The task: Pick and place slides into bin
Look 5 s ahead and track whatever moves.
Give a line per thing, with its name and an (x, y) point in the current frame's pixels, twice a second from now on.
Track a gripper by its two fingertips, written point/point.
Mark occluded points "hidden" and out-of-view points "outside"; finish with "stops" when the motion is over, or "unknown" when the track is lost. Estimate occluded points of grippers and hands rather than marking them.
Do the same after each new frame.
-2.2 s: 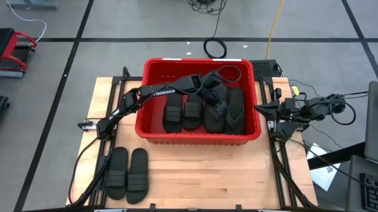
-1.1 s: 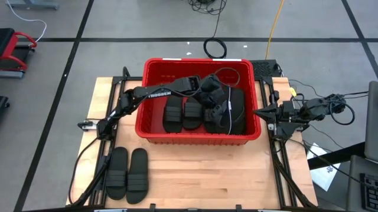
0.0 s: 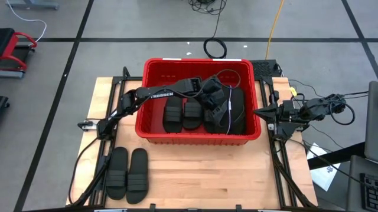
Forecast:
black flip-flop: (224, 110) (217, 106) (215, 110) stops
robot's left gripper: (220, 112)/(220, 112) (217, 109)/(217, 109) (217, 113)/(217, 113) (219, 117)/(219, 117) (219, 112)/(220, 115) (222, 112)/(224, 117) (222, 113)/(224, 118) (217, 111)/(219, 117) (206, 90)/(206, 96) (196, 119)/(196, 120) (192, 132)/(192, 132)
robot's right gripper: (253, 112)/(253, 112) (253, 112)/(253, 112) (253, 112)/(253, 112) (253, 112)/(253, 112) (253, 112)/(253, 112) (253, 112)/(253, 112) (253, 112)/(253, 112) (253, 112)/(253, 112) (253, 109)/(253, 109) (254, 110)/(254, 110) (242, 117)/(242, 117)

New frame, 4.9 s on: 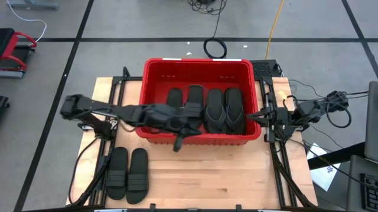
robot's left gripper: (200, 132)/(200, 132) (148, 116)/(148, 116) (129, 101)/(129, 101) (132, 103)/(132, 103) (133, 113)/(132, 113) (134, 156)/(134, 156) (137, 168)/(137, 168) (135, 173)/(134, 183) (137, 177)/(135, 187) (137, 188)/(137, 188) (134, 197)/(134, 197)
robot's right gripper: (246, 116)/(246, 116) (208, 135)/(208, 135) (162, 147)/(162, 147) (144, 163)/(142, 157) (145, 172)/(142, 164) (182, 132)/(182, 131) (224, 122)/(224, 122) (232, 122)/(232, 122) (232, 121)/(232, 121) (232, 121)/(232, 121) (235, 118)/(235, 118)

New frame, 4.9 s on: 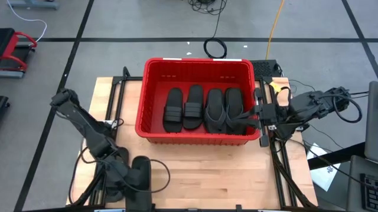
black slide sandal: (139, 187) (153, 120) (166, 83) (178, 94) (190, 104) (192, 107) stops
robot's left gripper: (134, 201)/(134, 201) (152, 126)/(152, 126) (177, 97)/(177, 97) (181, 107)/(181, 107) (188, 115)/(188, 115) (192, 115)/(192, 115) (194, 112)/(193, 115) (199, 105)/(195, 113) (194, 96)/(192, 100) (182, 145)/(182, 145) (195, 136)/(195, 136)
robot's right gripper: (234, 119)/(234, 119) (242, 114)/(242, 114) (239, 112)/(239, 112) (235, 107)/(235, 107) (234, 104)/(234, 104) (234, 102)/(234, 102) (234, 103)/(234, 103) (234, 103)/(234, 103) (235, 102)/(235, 102) (240, 110)/(240, 110) (244, 116)/(244, 116)

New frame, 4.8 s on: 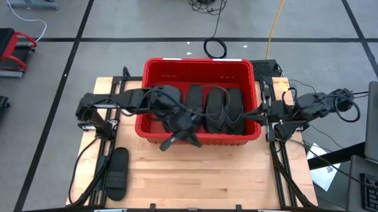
black slide sandal: (117, 174) (117, 174) (117, 174) (117, 174) (117, 174) (117, 174) (117, 174) (117, 174) (121, 184) (126, 163) (129, 94)
robot's left gripper: (198, 146)/(198, 146) (175, 131)/(175, 131) (143, 141)/(143, 141) (138, 150)/(138, 150) (122, 161)/(122, 161) (112, 167)/(111, 169) (119, 165)/(118, 173) (118, 175)/(116, 182) (117, 190)/(117, 190) (126, 173)/(126, 173) (124, 104)/(124, 104)
robot's right gripper: (243, 114)/(243, 114) (243, 114)/(243, 114) (246, 110)/(246, 110) stops

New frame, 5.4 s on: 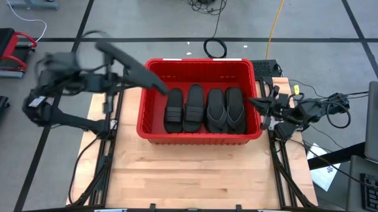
black slide sandal: (135, 69) (147, 82) (160, 95) (171, 107) (171, 109) (172, 110) stops
robot's left gripper: (139, 85)/(139, 85) (159, 93)/(159, 93) (170, 105)/(170, 105) (166, 113)/(166, 113) (167, 116)/(167, 116) (166, 117)/(166, 117) (172, 116)/(172, 116) (173, 113)/(171, 116) (177, 104)/(174, 110) (175, 101)/(175, 102) (172, 113)/(172, 113)
robot's right gripper: (248, 100)/(248, 100) (249, 98)/(249, 98) (248, 99)/(248, 99) (251, 102)/(251, 102) (251, 103)/(251, 103) (251, 103)/(251, 103) (251, 103)/(251, 103) (251, 103)/(251, 103) (251, 103)/(251, 103) (252, 110)/(252, 110) (245, 115)/(245, 115)

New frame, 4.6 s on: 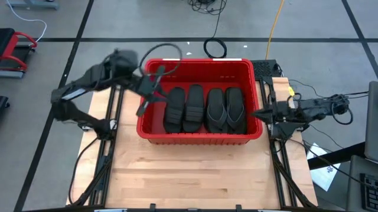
robot's left gripper: (174, 101)/(174, 101) (168, 110)/(168, 110) (138, 99)/(138, 99) (131, 105)/(131, 105) (139, 112)/(139, 112) stops

